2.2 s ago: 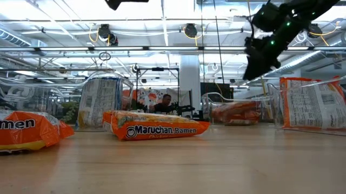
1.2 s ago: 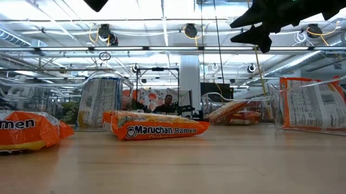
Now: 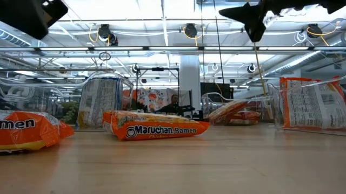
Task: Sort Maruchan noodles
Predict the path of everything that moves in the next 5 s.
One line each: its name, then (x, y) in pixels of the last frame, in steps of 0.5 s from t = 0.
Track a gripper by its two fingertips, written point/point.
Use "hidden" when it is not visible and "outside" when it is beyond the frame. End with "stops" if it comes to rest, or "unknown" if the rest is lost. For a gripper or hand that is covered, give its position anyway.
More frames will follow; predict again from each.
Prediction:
orange chicken ramen packet: (28, 131) (28, 131) (28, 131) (28, 131) (28, 131) (30, 131) (42, 135) (53, 138) (62, 135) (67, 136) (79, 107)
robot's left gripper: (46, 35)/outside (23, 66)/outside outside outside outside outside (5, 124)/outside (30, 116)/outside (44, 139)/outside (33, 139)/outside (56, 122)/(55, 122)
robot's right gripper: outside/(220, 11) outside/(223, 18) (226, 0)/(223, 21) (226, 1)/(224, 22) (224, 4)/(222, 23) stops

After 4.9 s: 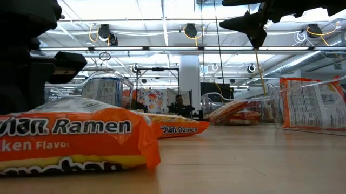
orange chicken ramen packet: (71, 138) (113, 14) (180, 20) (174, 25) (170, 31) (165, 37) (162, 44) (160, 52) (158, 56) (155, 48) (162, 34)
robot's left gripper: (44, 136)/(43, 136) (121, 12)/(121, 12) (154, 13)/(154, 13) (156, 15)/(156, 16) (155, 18)/(155, 18) (154, 26)/(154, 26) (155, 24)/(155, 25) (156, 26)/(156, 26) (155, 24)/(155, 24) (154, 15)/(154, 15) (157, 2)/(157, 2)
robot's right gripper: (224, 3)/(222, 23) outside/(216, 16) outside outside/(214, 5) (206, 4)/(207, 26) outside/(194, 20) (182, 2)/(187, 26) (162, 25)/(173, 41) (163, 47)/(174, 55) (166, 51)/(173, 54) (175, 29)/(177, 32)

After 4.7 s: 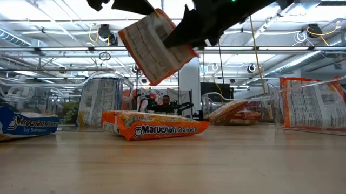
orange chicken ramen packet: (157, 47) (165, 26) (201, 25) (284, 10) (320, 38) (325, 72) (326, 96) (326, 110) (330, 113) (330, 115) (330, 118)
robot's left gripper: (155, 14)/(155, 14) outside outside outside outside outside outside outside outside outside outside
robot's right gripper: (167, 45)/(172, 48) (178, 19)/(179, 24) (210, 12)/(211, 20) outside (343, 15)/(339, 24) outside outside/(345, 66) outside/(279, 10) outside outside outside

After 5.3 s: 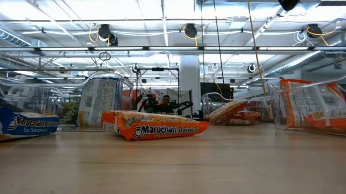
blue soy sauce ramen packet: (25, 124) (26, 123) (29, 124) (31, 127) (31, 128) (31, 128) (31, 128) (31, 125) (32, 98) (54, 62) (80, 41)
robot's left gripper: outside outside outside outside outside outside outside outside outside outside (83, 11)/(83, 11)
robot's right gripper: outside outside outside/(264, 0) stops

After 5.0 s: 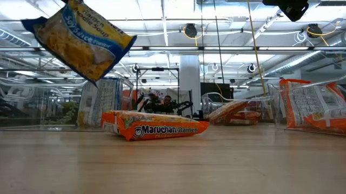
orange chicken ramen packet: (154, 126) (154, 126) (154, 126) (154, 126) (154, 126) (154, 126) (154, 126) (154, 126) (158, 119) (167, 109) (175, 98)
blue soy sauce ramen packet: (80, 41) (108, 36) (103, 59) (100, 82) (95, 94) (76, 111) (66, 120) stops
robot's left gripper: (83, 11)/(83, 11) (107, 13)/(107, 13) (101, 36)/(101, 37) (95, 58)/(95, 58) (93, 60)/(88, 68) (87, 48)/(85, 55) (95, 33)/(95, 36) (104, 33)/(102, 36) (107, 33)/(106, 36) stops
robot's right gripper: outside outside outside outside outside/(266, 0) outside/(258, 10) (230, 38)/(228, 50) (201, 89)/(200, 93) (203, 130)/(200, 125) (195, 130)/(193, 129) (193, 87)/(193, 87)

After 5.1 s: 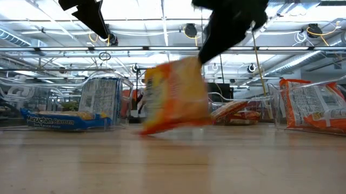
orange chicken ramen packet: (176, 96) (219, 65) (248, 49) (275, 55) (294, 59) (305, 72) (315, 84) (317, 92) (316, 95) (315, 97) (315, 99)
robot's left gripper: (107, 36)/(106, 39) (102, 36)/(102, 37) (102, 25)/(100, 23) (106, 21)/(103, 20) (111, 26)/(109, 26) (118, 29)/(117, 29) (134, 21)/(133, 20) (150, 3)/outside outside (259, 19)/(265, 2) (306, 79)/outside
robot's right gripper: (197, 69)/(197, 69) (231, 21)/(231, 21) (249, 19)/(249, 19) (276, 27)/(276, 27) (302, 29)/(302, 29) (300, 25)/(300, 25) (321, 41)/(321, 41) (322, 54)/(320, 54) (286, 19)/(285, 23) outside outside

